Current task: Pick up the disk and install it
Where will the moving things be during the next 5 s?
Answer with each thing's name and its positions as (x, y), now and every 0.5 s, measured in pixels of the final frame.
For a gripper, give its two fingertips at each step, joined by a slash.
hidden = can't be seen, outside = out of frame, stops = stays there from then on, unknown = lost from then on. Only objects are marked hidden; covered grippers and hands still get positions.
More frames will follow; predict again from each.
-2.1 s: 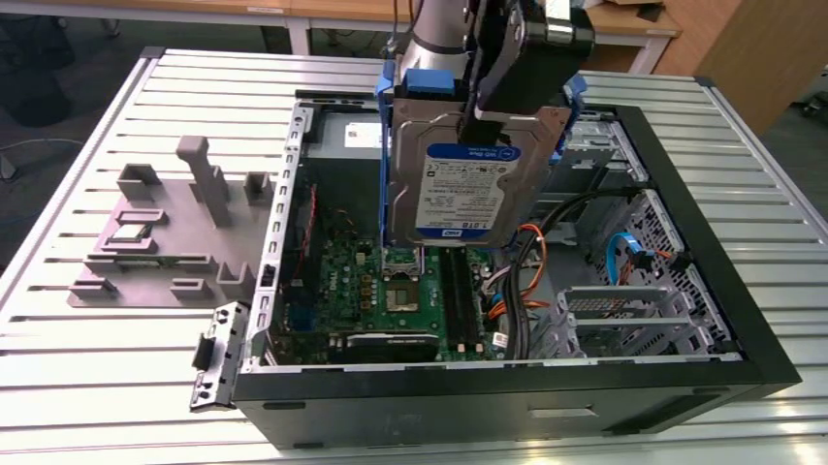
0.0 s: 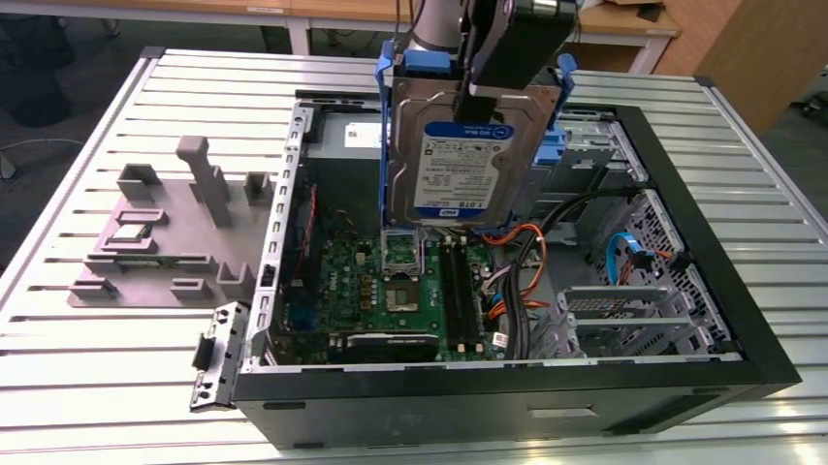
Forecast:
hard drive in blue caddy: (466, 139) (466, 141) (467, 143) (469, 147) (473, 154) (477, 160) (481, 166) (488, 170) (495, 174) (502, 177) (507, 186)
black robot gripper: (474, 124)/(471, 112) (474, 126)/(471, 114) (475, 127)/(472, 116) (477, 132)/(475, 120) (481, 139)/(479, 127) (486, 146)/(483, 133) (491, 152)/(488, 139) (499, 156)/(496, 143) (507, 160)/(503, 147) (515, 165)/(511, 152) (521, 174)/(517, 160)

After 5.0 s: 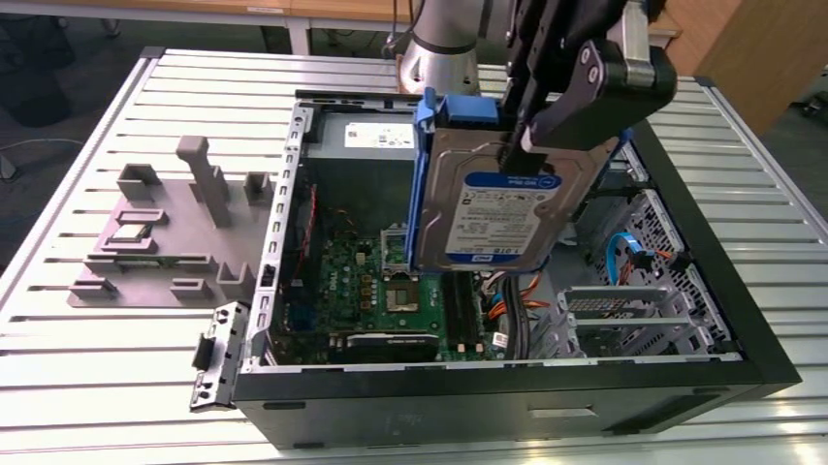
hard drive in blue caddy: (507, 186) (518, 191) (535, 194) (555, 197) (577, 199) (598, 200) (619, 202) (641, 204) (662, 205) (675, 208) (684, 212)
black robot gripper: (521, 174)/(517, 160) (533, 180)/(529, 166) (552, 184)/(547, 170) (577, 186)/(572, 172) (603, 188)/(597, 174) (630, 190)/(623, 176) (656, 192)/(648, 178) (682, 193)/(673, 179) (708, 195)/(698, 180) (724, 198)/(714, 183) (735, 202)/(724, 188)

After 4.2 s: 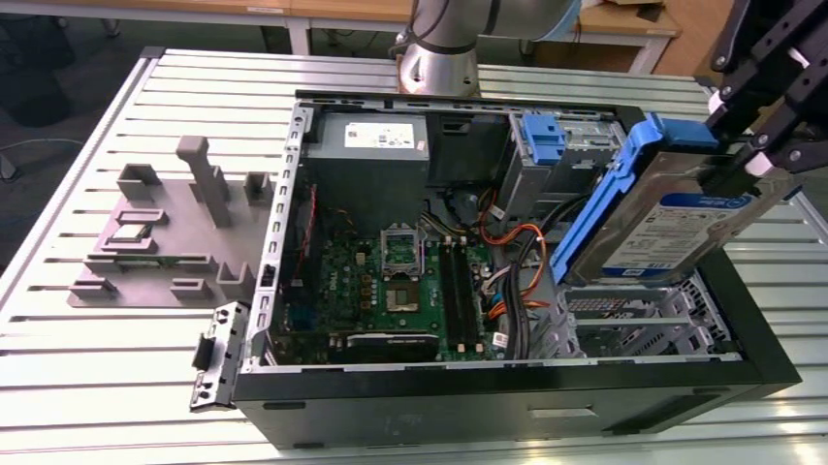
hard drive in blue caddy: (670, 205) (679, 209) (687, 213) (696, 217) (697, 221) (697, 225) (695, 229) (693, 233) (692, 236) (692, 239) (689, 243)
black robot gripper: (718, 195)/(708, 181) (729, 199)/(718, 185) (739, 204)/(729, 190) (750, 208)/(739, 194) (751, 213)/(740, 199) (750, 218)/(739, 204) (747, 224)/(737, 210) (743, 228)/(733, 214) (742, 231)/(732, 217) (741, 234)/(731, 220) (738, 237)/(727, 223)

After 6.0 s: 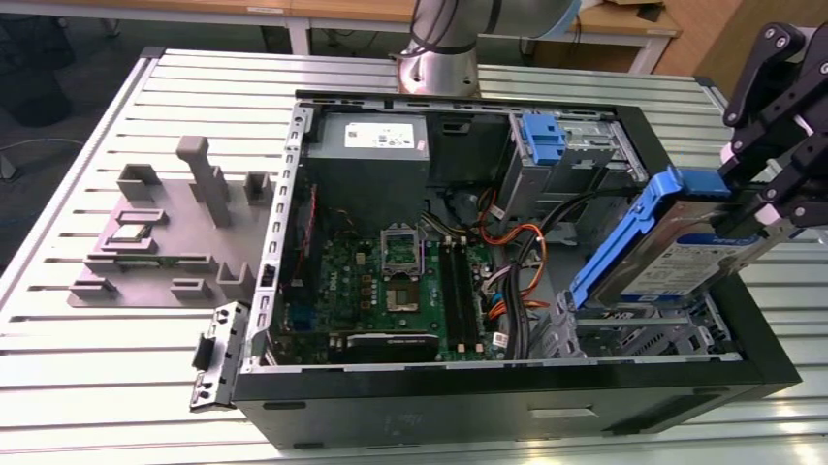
hard drive in blue caddy: (684, 243) (683, 244) (681, 245) (681, 247) (681, 247) (680, 247) (679, 248) (673, 254) (665, 261) (658, 268) (652, 273)
black robot gripper: (732, 238)/(722, 223) (728, 239)/(719, 224) (727, 240)/(718, 226) (726, 242)/(717, 227) (726, 242)/(717, 228) (725, 243)/(716, 229) (725, 244)/(716, 230) (717, 250)/(708, 236) (707, 258)/(699, 244) (697, 266)/(689, 251) (690, 271)/(682, 257)

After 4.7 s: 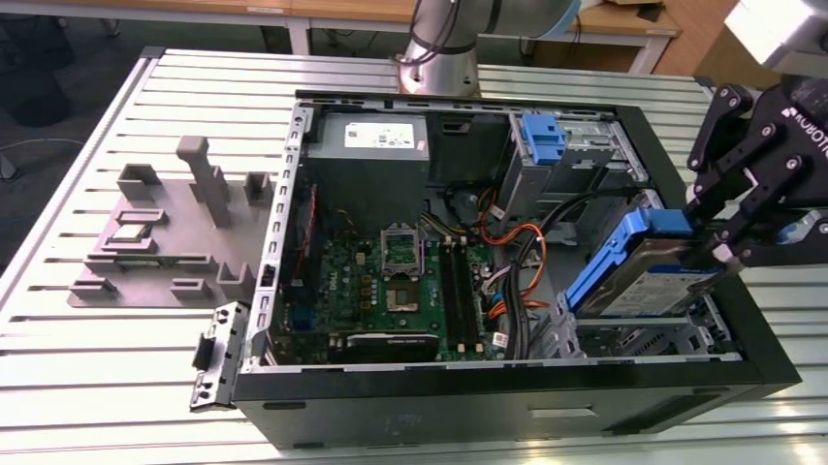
hard drive in blue caddy: (655, 271) (651, 275) (648, 278) (644, 282) (634, 292) (624, 303) (614, 314) (605, 323) stops
black robot gripper: (693, 269)/(686, 254) (688, 273)/(680, 259) (683, 277)/(675, 263) (679, 280)/(671, 266) (678, 282)/(667, 261) (676, 284)/(663, 256) (674, 285)/(658, 251) (672, 286)/(654, 246) (670, 285)/(652, 245) stops

